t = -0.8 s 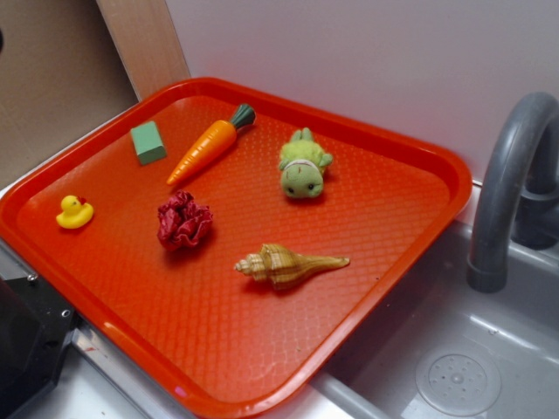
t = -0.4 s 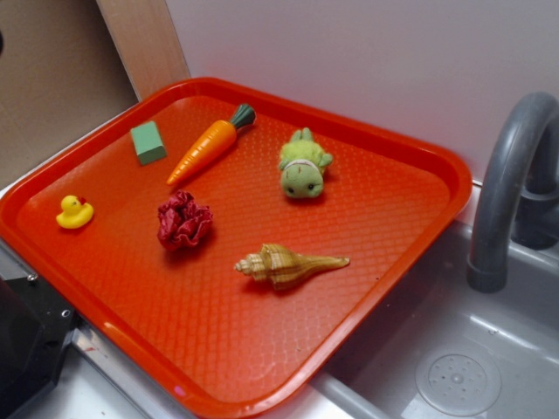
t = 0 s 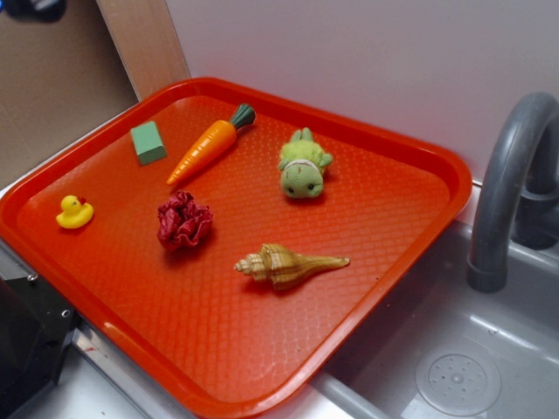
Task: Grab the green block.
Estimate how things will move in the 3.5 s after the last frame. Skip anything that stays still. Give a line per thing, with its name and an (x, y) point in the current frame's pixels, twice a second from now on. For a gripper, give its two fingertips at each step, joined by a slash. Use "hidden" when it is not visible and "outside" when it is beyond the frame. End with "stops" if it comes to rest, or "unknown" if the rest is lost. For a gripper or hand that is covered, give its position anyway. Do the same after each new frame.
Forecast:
robot's right gripper: outside/(45, 17) outside (96, 19)/(160, 2) (94, 78)/(153, 65) (122, 122)/(175, 105) (113, 148)/(166, 133) (140, 157)/(177, 146) (144, 130)/(182, 129)

